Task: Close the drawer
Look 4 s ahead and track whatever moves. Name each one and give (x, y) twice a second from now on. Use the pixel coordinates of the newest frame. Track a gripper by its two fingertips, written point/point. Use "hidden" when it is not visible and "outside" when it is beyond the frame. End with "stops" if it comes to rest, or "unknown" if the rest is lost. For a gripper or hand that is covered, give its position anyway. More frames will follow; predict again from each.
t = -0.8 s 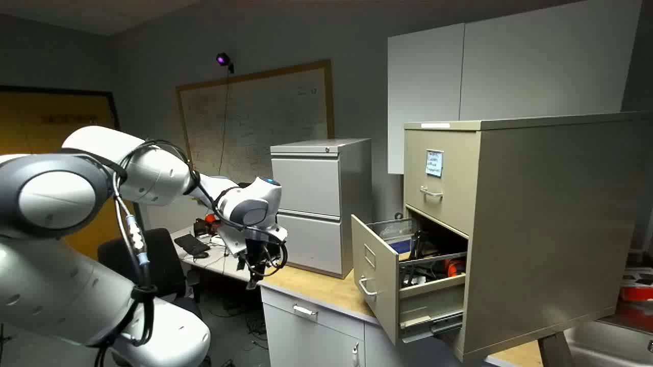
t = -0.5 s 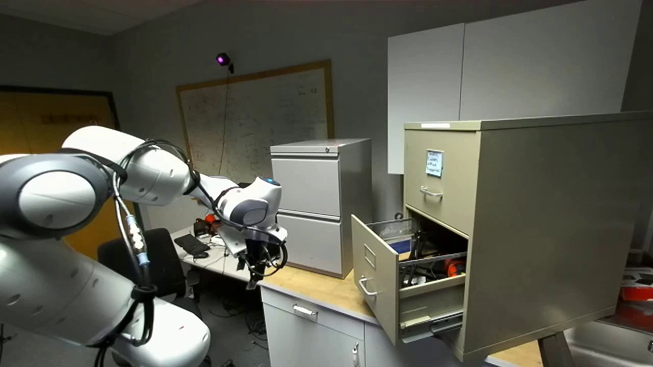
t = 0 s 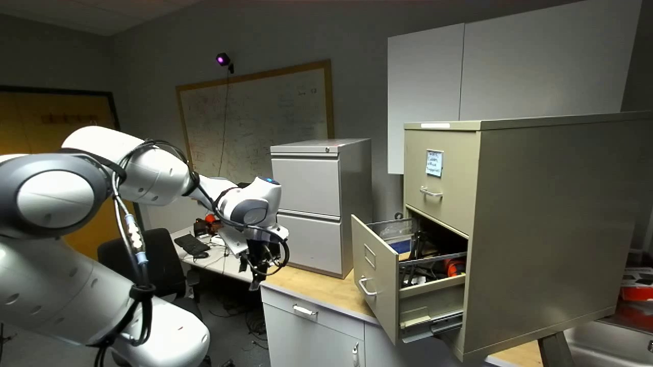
beige filing cabinet drawer: (404, 276) (404, 276) (404, 276) (404, 276) (406, 276) (409, 275) (416, 273) (426, 269) (435, 265)
robot gripper: (252, 290)/(243, 271) (270, 286)/(253, 276) (293, 275)/(282, 265) (316, 264)/(311, 253) (335, 255)/(331, 246) (353, 247)/(350, 239) (372, 240)/(369, 234) (390, 235)/(387, 228) (406, 230)/(403, 223)

